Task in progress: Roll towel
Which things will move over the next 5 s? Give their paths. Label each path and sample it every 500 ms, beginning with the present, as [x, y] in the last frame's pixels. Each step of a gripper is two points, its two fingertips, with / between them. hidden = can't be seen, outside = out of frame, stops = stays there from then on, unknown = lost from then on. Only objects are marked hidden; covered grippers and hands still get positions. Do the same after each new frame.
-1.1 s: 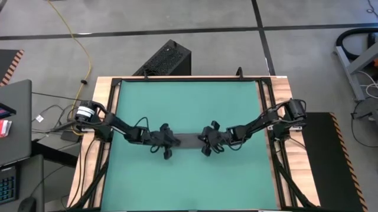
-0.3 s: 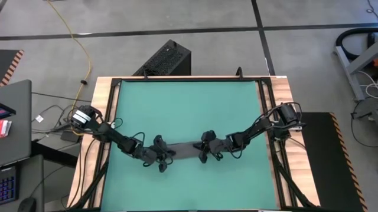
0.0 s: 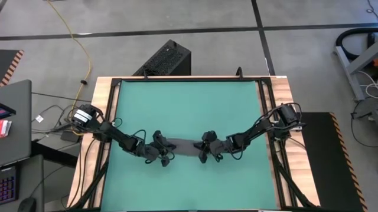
robot's left gripper: [172, 146]/[172, 146] [173, 146]/[173, 146] [173, 148]/[173, 148] [173, 145]/[173, 145] [157, 130]/[157, 130] [141, 122]/[141, 122] [146, 127]/[146, 127] [146, 130]/[146, 130] [146, 136]/[146, 136] stops
robot's right gripper: [198, 150]/[198, 150] [198, 149]/[198, 149] [196, 148]/[197, 147] [197, 142]/[197, 141] [216, 127]/[216, 125] [238, 118]/[238, 116] stops

